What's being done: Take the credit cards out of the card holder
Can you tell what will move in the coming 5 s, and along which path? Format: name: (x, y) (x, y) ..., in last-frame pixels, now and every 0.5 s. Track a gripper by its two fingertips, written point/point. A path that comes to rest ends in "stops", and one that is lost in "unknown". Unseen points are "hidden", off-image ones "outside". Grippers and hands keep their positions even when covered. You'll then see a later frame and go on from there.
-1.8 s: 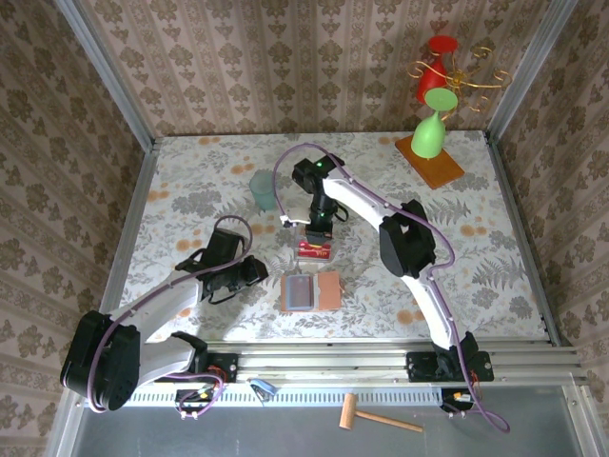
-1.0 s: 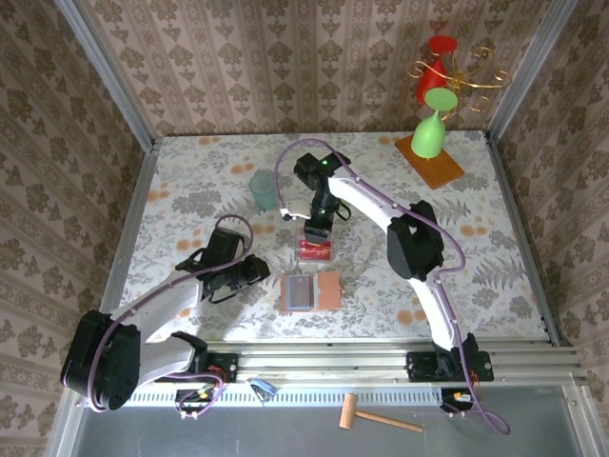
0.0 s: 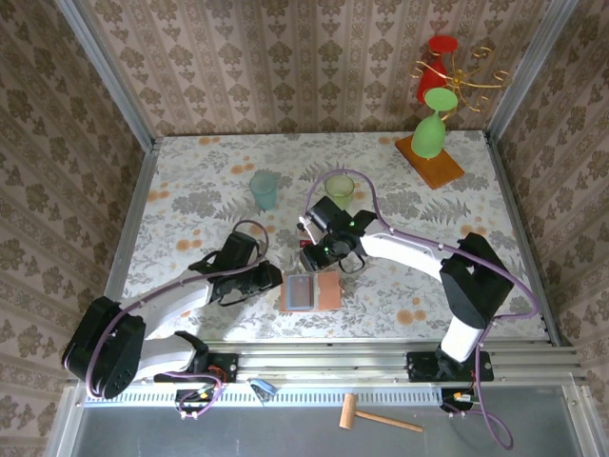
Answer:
robot's left gripper: (277, 282)/(281, 280) (280, 292)/(283, 291) (282, 294)/(283, 294) (282, 296)/(283, 296) (282, 296)/(283, 296) (282, 297)/(282, 297) (282, 298)/(282, 298) (284, 292)/(285, 292) (292, 281)/(294, 280) (292, 284)/(297, 282) (292, 289)/(297, 287)
robot's right gripper: (306, 263)/(314, 259) (306, 281)/(311, 280) (302, 284)/(308, 284) (299, 285)/(306, 286) (298, 289)/(306, 290) (300, 292)/(310, 293) stops

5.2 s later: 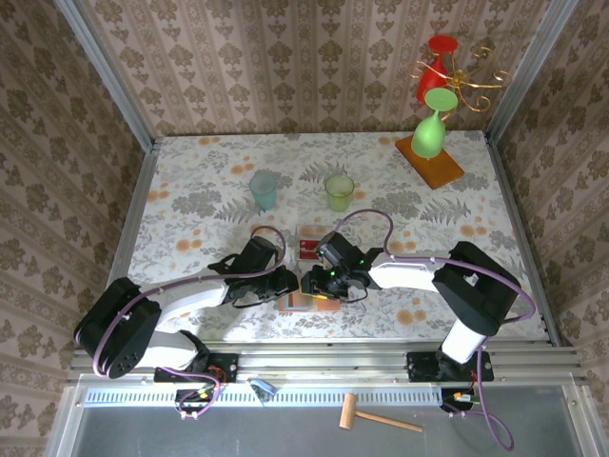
robot's left gripper: (294, 288)/(298, 286) (301, 280)/(305, 278) (309, 279)/(317, 275) (316, 280)/(328, 276) (319, 280)/(331, 275) (319, 280)/(332, 275) (310, 277)/(322, 272) (295, 281)/(306, 275) (292, 283)/(298, 280) (292, 286)/(296, 283) (292, 286)/(294, 285)
robot's right gripper: (304, 291)/(313, 293) (312, 281)/(322, 283) (326, 270)/(337, 273) (337, 271)/(347, 274) (339, 271)/(349, 275) (339, 271)/(350, 275) (335, 274)/(345, 277) (320, 275)/(331, 278) (311, 280)/(320, 283) (301, 276)/(311, 279) (300, 280)/(308, 282)

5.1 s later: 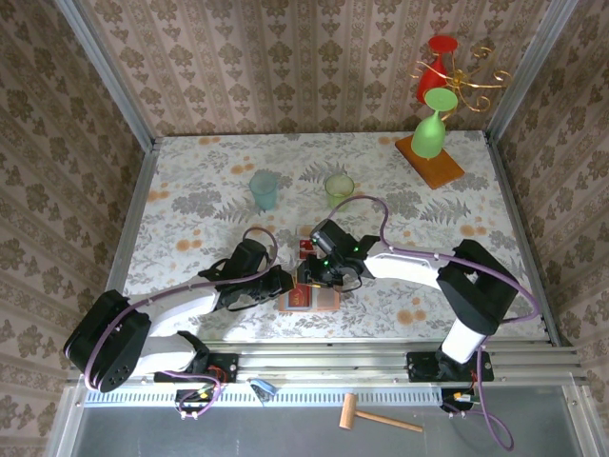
robot's right gripper: (300, 281)/(307, 282) (299, 284)/(306, 285) (299, 285)/(308, 287) (300, 287)/(308, 289) (301, 288)/(311, 290) (303, 287)/(314, 289) stops

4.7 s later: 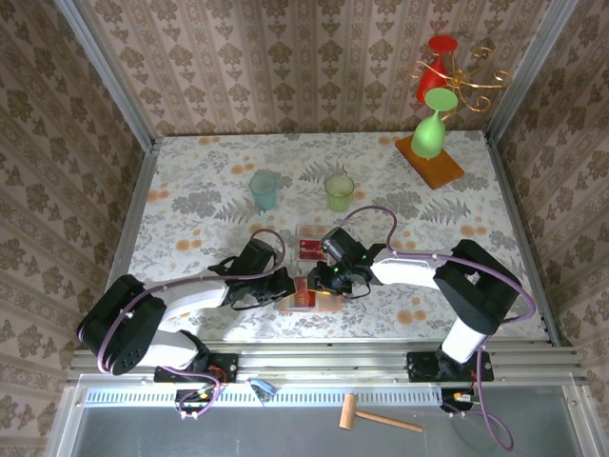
red VIP credit card: (304, 292) (304, 292) (304, 292) (305, 292) (305, 291) (310, 290) (314, 290) (316, 290) (317, 290) (318, 291) (321, 288)
robot's right gripper: (310, 287)/(317, 289) (309, 287)/(316, 289) (309, 287)/(315, 289) (310, 287)/(316, 289) (312, 286)/(314, 288) (315, 286)/(318, 287) (324, 284)/(326, 284) (328, 286)/(331, 287) (320, 287)/(324, 289) (323, 289)/(323, 289) (327, 285)/(327, 285)

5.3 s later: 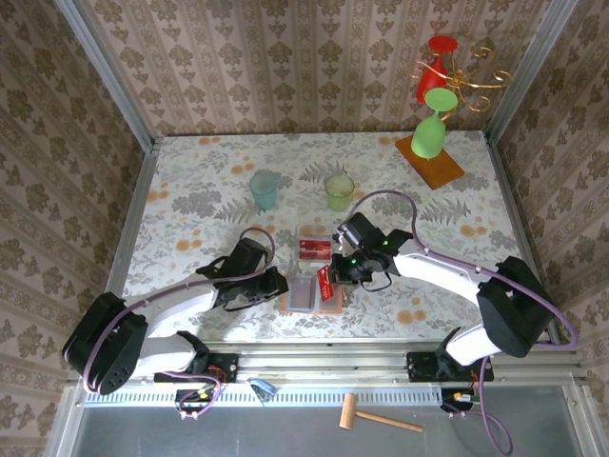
red VIP credit card: (325, 284) (327, 272) (326, 263) (325, 254) (319, 241) (316, 238) (317, 243) (317, 245) stops
robot's left gripper: (285, 289)/(287, 288) (281, 293)/(285, 291) (281, 299)/(286, 297) (278, 296)/(283, 294) (268, 288)/(274, 285) (265, 287)/(271, 283) (265, 286)/(270, 283) (265, 286)/(270, 283) (266, 289)/(271, 285) (269, 286)/(274, 283) (275, 281)/(280, 278)
robot's right gripper: (330, 280)/(330, 280) (333, 270)/(333, 270) (332, 264)/(332, 264) (330, 253)/(330, 253) (321, 235)/(321, 235) (318, 232)/(318, 232) (319, 238)/(319, 238) (319, 244)/(319, 243) (319, 243)/(320, 237) (315, 237)/(323, 231) (314, 245)/(323, 247)

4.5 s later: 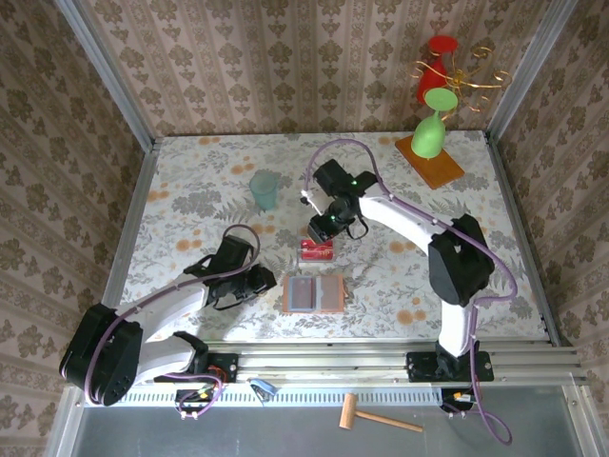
robot's left gripper: (269, 286)/(274, 283) (276, 281)/(280, 278) (285, 284)/(287, 283) (285, 293)/(285, 293) (284, 295)/(284, 295) (284, 295)/(284, 295) (284, 295)/(284, 295) (284, 295)/(284, 295) (283, 295)/(283, 294) (284, 287)/(285, 286) (287, 286)/(290, 285)
robot's right gripper: (315, 237)/(323, 231) (314, 245)/(323, 247) (307, 268)/(313, 270) (306, 283)/(313, 284) (304, 290)/(311, 292) (301, 294)/(308, 295) (301, 294)/(309, 296) (303, 293)/(310, 295) (305, 295)/(311, 296) stops

